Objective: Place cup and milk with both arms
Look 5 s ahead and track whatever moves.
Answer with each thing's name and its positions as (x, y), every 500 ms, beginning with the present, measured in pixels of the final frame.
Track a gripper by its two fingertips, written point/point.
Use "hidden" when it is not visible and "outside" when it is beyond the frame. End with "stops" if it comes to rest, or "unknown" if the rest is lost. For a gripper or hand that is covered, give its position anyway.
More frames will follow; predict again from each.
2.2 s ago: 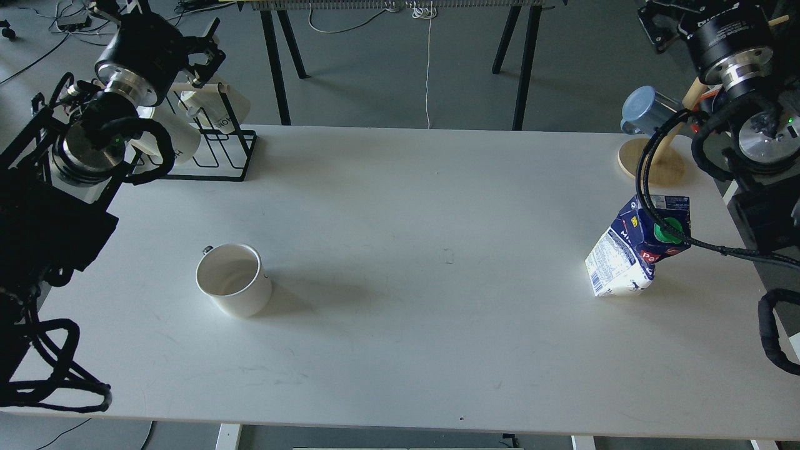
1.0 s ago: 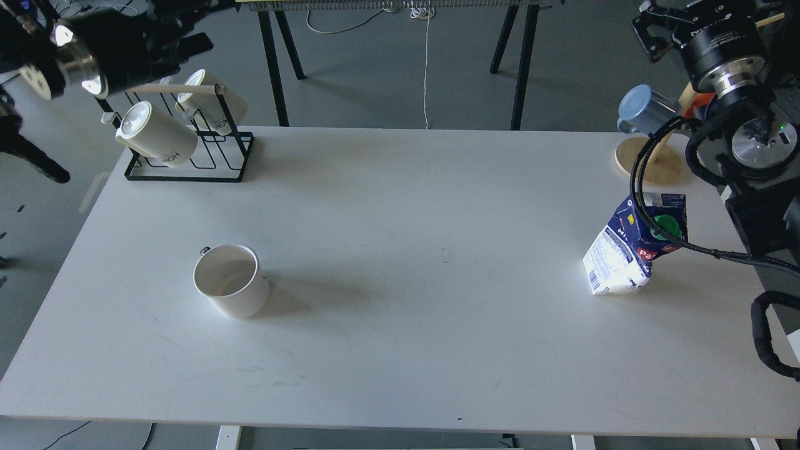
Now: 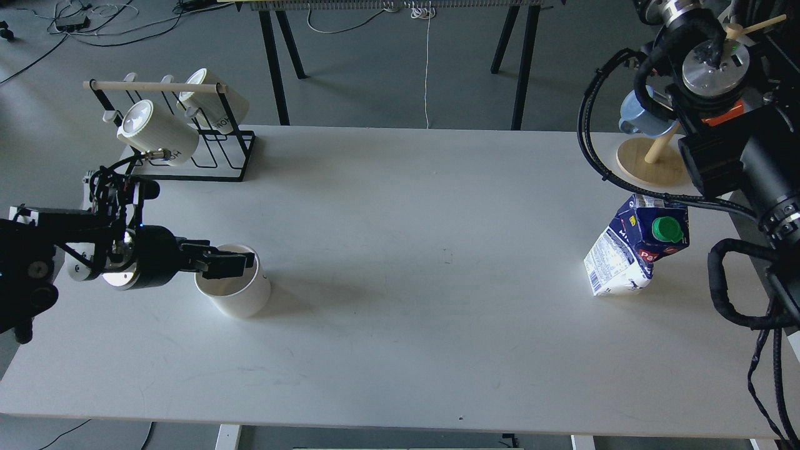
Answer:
white cup with black handle: (234, 280) (237, 281) (241, 282) (288, 268) (376, 250) (425, 288) (426, 298) stops
robot's left gripper: (241, 265)/(198, 258) (223, 263)/(182, 258) (216, 280)/(205, 278) (224, 258)/(224, 258) (373, 251)/(372, 250) (404, 285)/(386, 272) (431, 249)/(394, 226) (361, 58)/(341, 96) outside/(268, 27) outside outside
robot's right gripper: outside outside outside outside outside outside outside outside outside/(744, 83) outside/(732, 254) (712, 281)/(649, 292)

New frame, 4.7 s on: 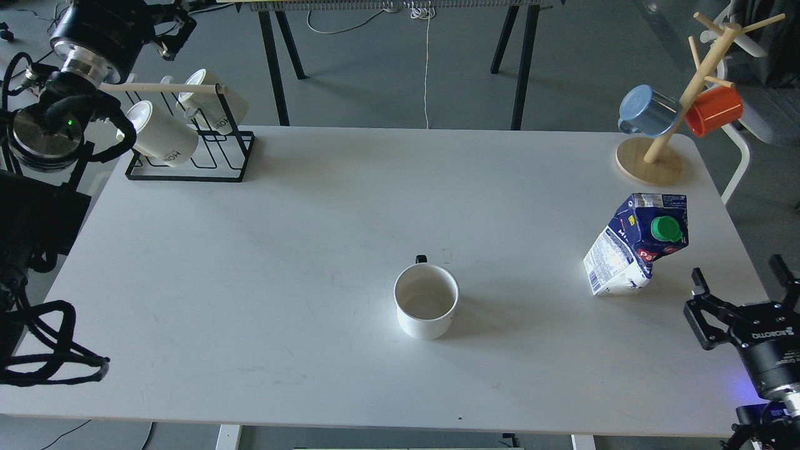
blue and white milk carton: (636, 245) (636, 245) (636, 245) (635, 243) (591, 239) (536, 235) (501, 237) (484, 250) (480, 256) stops
robot's right gripper: (767, 263)/(695, 274) (681, 275)/(622, 287) (655, 252)/(611, 259) (640, 249)/(630, 251) (618, 234)/(608, 236) (540, 239)/(531, 241) (506, 243)/(497, 246) (484, 258)/(472, 262) (503, 265)/(460, 280) (513, 277)/(461, 296) (604, 254)/(546, 290)

